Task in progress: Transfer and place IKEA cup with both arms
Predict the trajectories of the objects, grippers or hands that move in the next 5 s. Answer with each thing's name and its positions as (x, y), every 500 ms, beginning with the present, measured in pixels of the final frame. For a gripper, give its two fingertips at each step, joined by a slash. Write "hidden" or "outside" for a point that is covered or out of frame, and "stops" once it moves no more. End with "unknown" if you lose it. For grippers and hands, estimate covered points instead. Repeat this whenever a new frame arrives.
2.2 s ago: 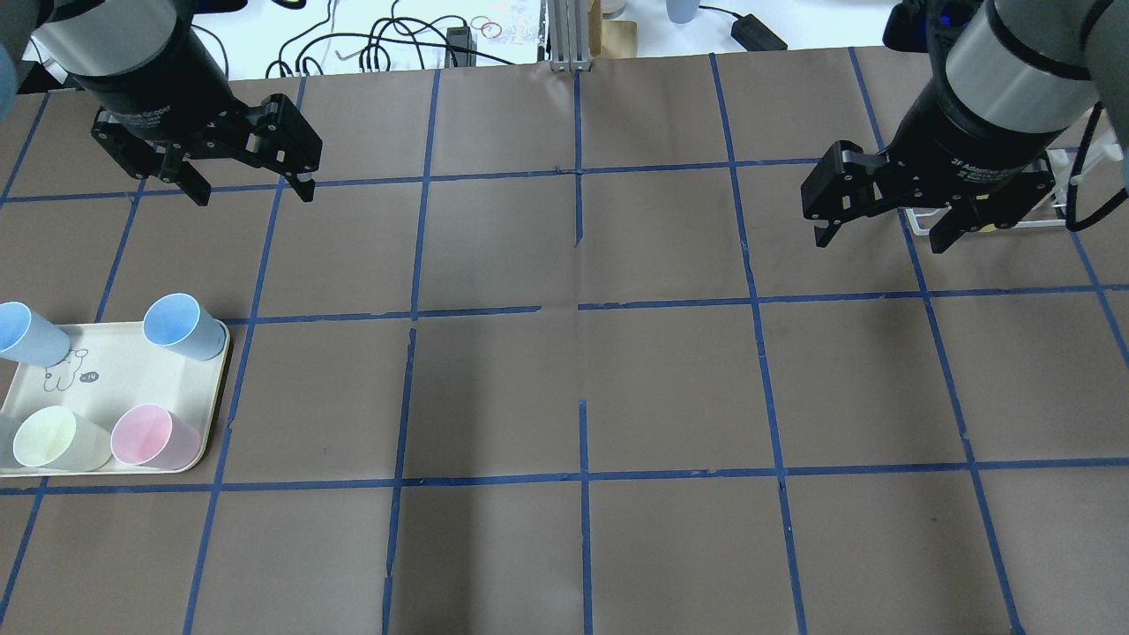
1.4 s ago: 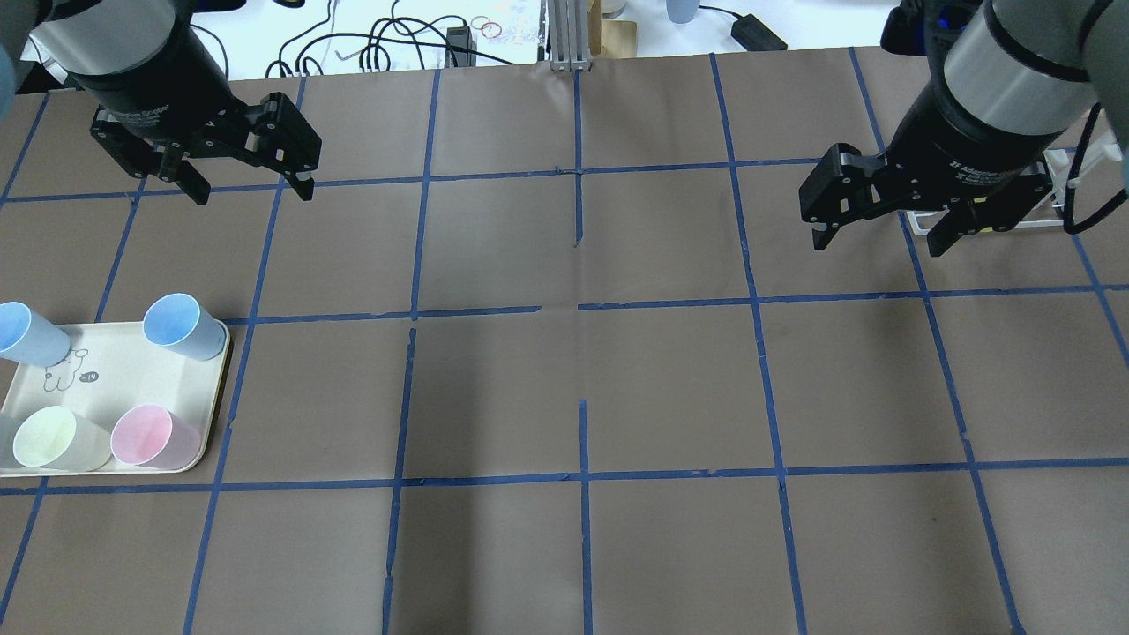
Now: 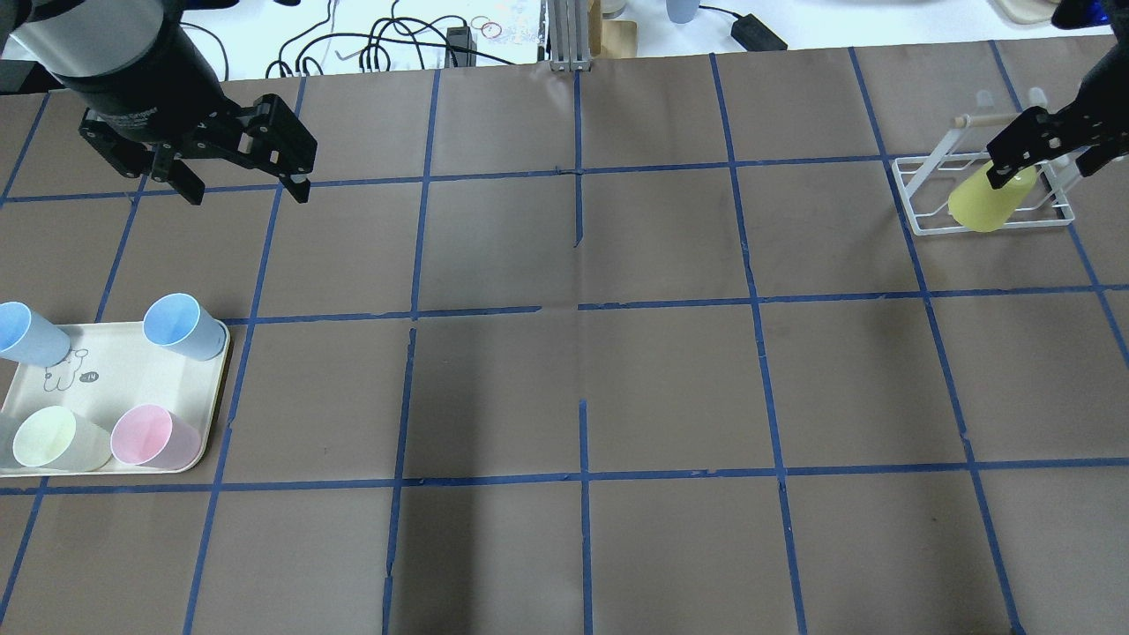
yellow plastic cup: (990, 198) (990, 198) (990, 198) (990, 198) (990, 198) (990, 198) (992, 195) (1014, 169) (1034, 143) (941, 143) (784, 162)
robot's left gripper: (204, 199)/(302, 196) (205, 201)/(302, 198) (210, 206)/(306, 202) (210, 206)/(306, 202) (210, 205)/(306, 202) (211, 206)/(307, 203) (211, 207)/(306, 204) (211, 207)/(306, 204) (211, 206)/(307, 203) (213, 206)/(309, 202) (239, 215)/(322, 196)
robot's right gripper: (998, 177)/(1082, 166) (1005, 181)/(1076, 161) (993, 187)/(1060, 167) (981, 188)/(1046, 169) (973, 190)/(1036, 171) (976, 190)/(1030, 174) (983, 188)/(1028, 174) (1006, 159)/(1054, 143) (1037, 133)/(1092, 115) (919, 129)/(972, 112) (760, 150)/(815, 145)

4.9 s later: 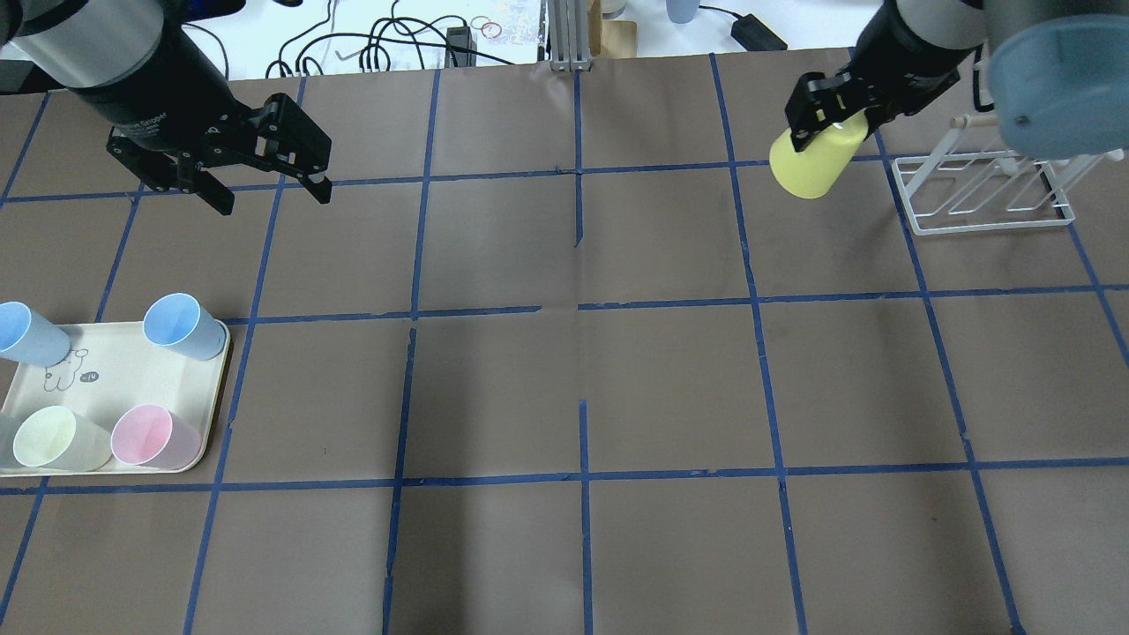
yellow plastic cup: (817, 155) (679, 176) (606, 152) (539, 107) (530, 98) (520, 102) (519, 101) (522, 97) stops
robot's left gripper: (236, 210)/(324, 197) (243, 230)/(298, 185) (337, 209)/(342, 140) (422, 165)/(396, 83) (481, 179)/(458, 95) (513, 184)/(495, 102) (525, 169)/(511, 103) (524, 158)/(513, 109) (525, 144)/(520, 122) (523, 134)/(522, 129) (523, 132)/(522, 127)
robot's right gripper: (789, 145)/(844, 137) (657, 155)/(710, 170) (565, 93)/(603, 147) (543, 69)/(562, 141) (537, 59)/(552, 133) (528, 65)/(544, 139) (526, 66)/(542, 140) (531, 58)/(547, 134) (534, 60)/(549, 136) (534, 58)/(549, 135) (538, 47)/(556, 140)

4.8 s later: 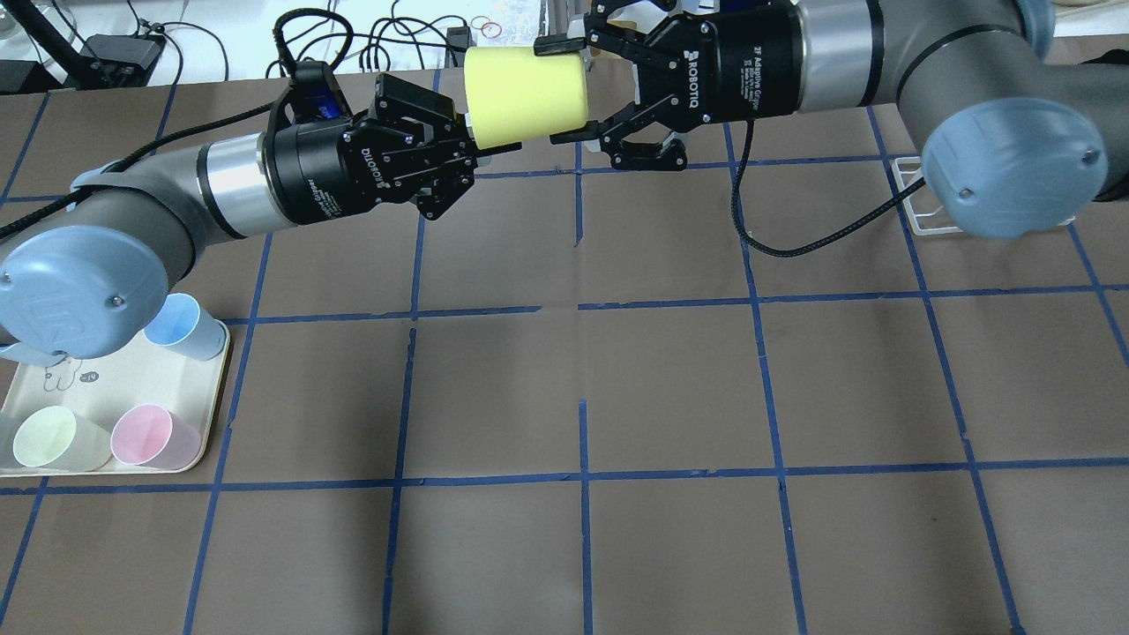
yellow plastic cup: (526, 95) (526, 91) (462, 149) (361, 221) (171, 280) (58, 276) (39, 283) (68, 313) (85, 323) (93, 327) (98, 331)
robot's left gripper: (524, 134)/(522, 128) (523, 132)/(522, 128) (498, 153)/(498, 150) (344, 249)/(346, 247) (130, 292)/(133, 292) (12, 271)/(14, 271) (8, 291)/(10, 291) (42, 317)/(44, 317) (53, 322)/(55, 322) (62, 326)/(64, 326) (65, 328)/(70, 329)
robot's right gripper: (534, 56)/(549, 135) (548, 31)/(567, 143) outside/(675, 89) (728, 52)/(760, 142) (782, 162)/(854, 218) (818, 231)/(916, 251) (826, 237)/(926, 247) (817, 241)/(918, 250) (813, 258)/(913, 262) stops

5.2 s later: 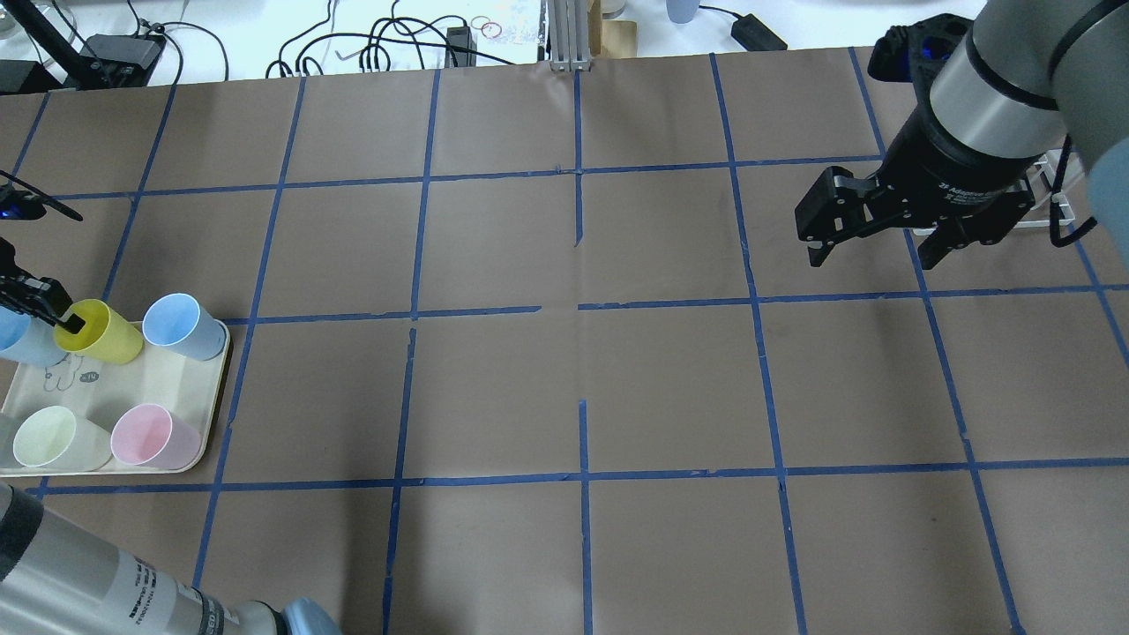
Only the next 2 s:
robot's left gripper: (59, 326)/(71, 328) (46, 274)/(71, 274) (141, 170)/(200, 165) (270, 181)/(360, 177) (218, 210)/(314, 206)

